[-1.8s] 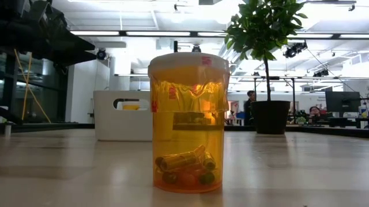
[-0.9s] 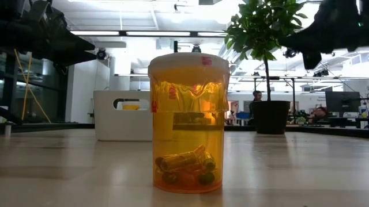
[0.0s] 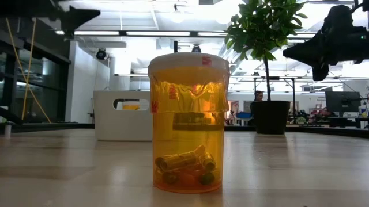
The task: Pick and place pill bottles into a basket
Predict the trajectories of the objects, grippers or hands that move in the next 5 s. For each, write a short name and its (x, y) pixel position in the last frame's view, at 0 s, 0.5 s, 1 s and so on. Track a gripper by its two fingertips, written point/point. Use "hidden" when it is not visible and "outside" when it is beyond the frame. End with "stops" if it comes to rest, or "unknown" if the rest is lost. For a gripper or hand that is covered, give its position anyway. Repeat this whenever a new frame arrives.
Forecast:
robot's left gripper: (100, 12)/outside outside outside (35, 12)/outside outside outside outside (5, 100)/outside outside outside outside

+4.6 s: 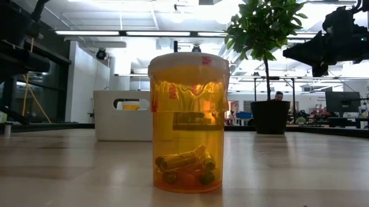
amber pill bottle with white cap: hidden hidden (6, 79) (81, 49) (107, 61) (116, 85) (119, 97) (121, 106) stops
robot's left gripper: outside outside (8, 98)/outside (99, 55)/(84, 42) (131, 60)/(124, 52) (126, 84)/(117, 78) (127, 106)/(116, 104) (134, 79)/(124, 72) outside (210, 11)/outside (225, 81)/(159, 46)

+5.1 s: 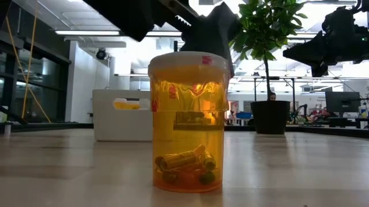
amber pill bottle with white cap: (189, 122) (189, 121) (190, 121) (185, 102) (176, 70) (169, 56) (161, 58) (145, 79) (138, 91) (132, 102) (131, 103)
robot's left gripper: (225, 91)/(159, 60) (241, 120)/(177, 108) (228, 121)/(185, 114) (203, 126)/(173, 122) (192, 82)/(174, 69) (175, 63)/(165, 51) (165, 64)/(162, 57) (147, 87)/(145, 82) (147, 107)/(145, 104) (145, 114)/(142, 112) (153, 67)/(152, 60)

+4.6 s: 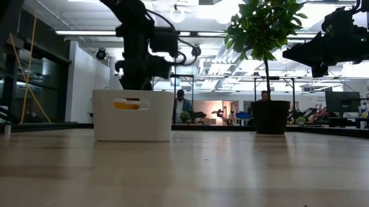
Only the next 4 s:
robot's left gripper: (142, 112)/(139, 110) (150, 67)/(148, 60) (139, 87)/(136, 82) (132, 104)/(129, 101) (137, 90)/(134, 87) (183, 28)/(183, 27) (135, 15)/(135, 13) (103, 37)/(103, 36) (93, 49)/(93, 48)
robot's right gripper: (283, 56)/(283, 56) (283, 56)/(283, 56) (283, 56)/(283, 56) (283, 56)/(283, 56) (283, 56)/(283, 56) (283, 56)/(283, 56) (283, 55)/(283, 56) (283, 54)/(283, 54) (286, 46)/(286, 46)

